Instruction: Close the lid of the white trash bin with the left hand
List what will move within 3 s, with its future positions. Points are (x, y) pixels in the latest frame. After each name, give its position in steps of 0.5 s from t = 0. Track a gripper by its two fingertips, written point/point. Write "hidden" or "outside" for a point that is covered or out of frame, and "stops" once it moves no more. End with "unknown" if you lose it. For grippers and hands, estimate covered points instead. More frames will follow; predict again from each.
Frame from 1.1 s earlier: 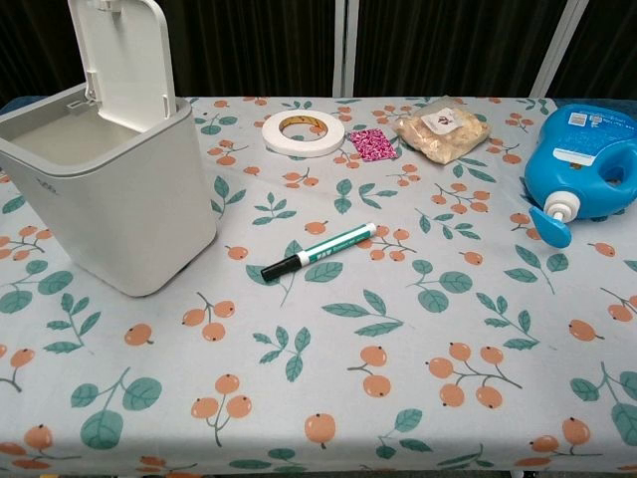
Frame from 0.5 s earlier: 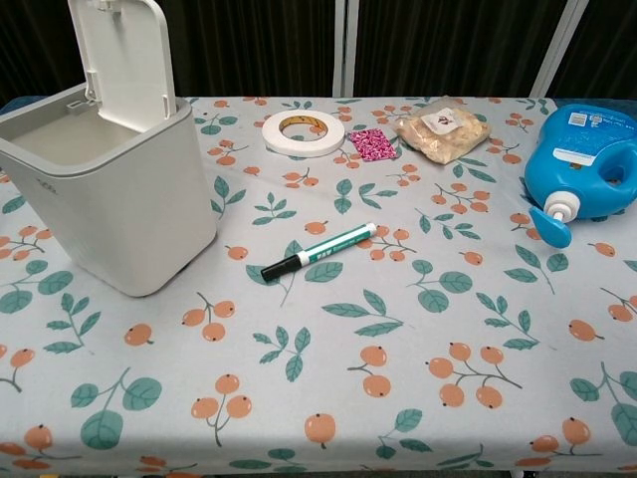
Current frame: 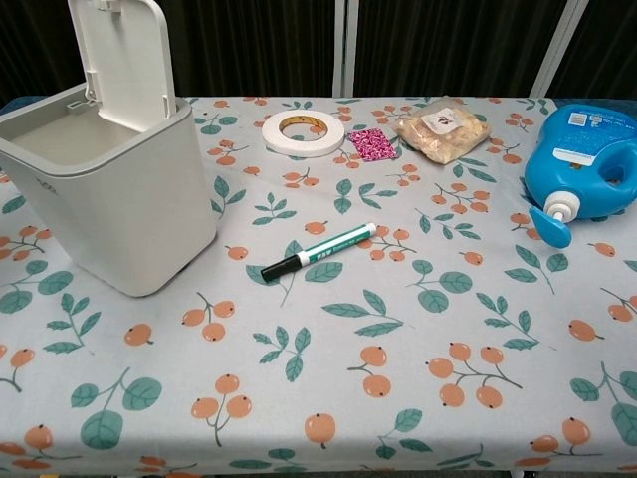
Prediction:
white trash bin lid: (124, 56) (124, 56) (123, 56) (85, 92) (82, 119) (87, 123) (86, 123)
left gripper: outside (27, 17)/(20, 22) (90, 50)/(88, 55) (90, 41)/(82, 85) (78, 66)/(71, 116) (68, 85)/(73, 127) outside

